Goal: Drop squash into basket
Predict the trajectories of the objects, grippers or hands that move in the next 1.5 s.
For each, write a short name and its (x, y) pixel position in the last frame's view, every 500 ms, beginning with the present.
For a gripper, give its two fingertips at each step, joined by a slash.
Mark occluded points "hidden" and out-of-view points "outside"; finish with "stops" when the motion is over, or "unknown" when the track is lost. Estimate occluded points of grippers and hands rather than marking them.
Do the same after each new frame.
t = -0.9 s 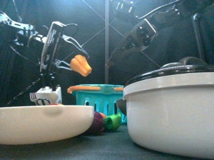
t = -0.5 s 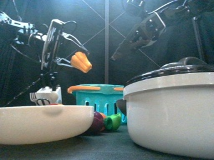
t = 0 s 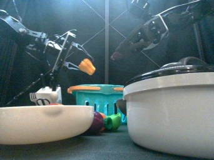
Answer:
orange toy squash: (87, 67) (93, 71) (94, 89) (94, 107)
left gripper: (93, 61)/(83, 70) (99, 65)/(90, 74) (103, 65)/(94, 75) (106, 64)/(98, 76)

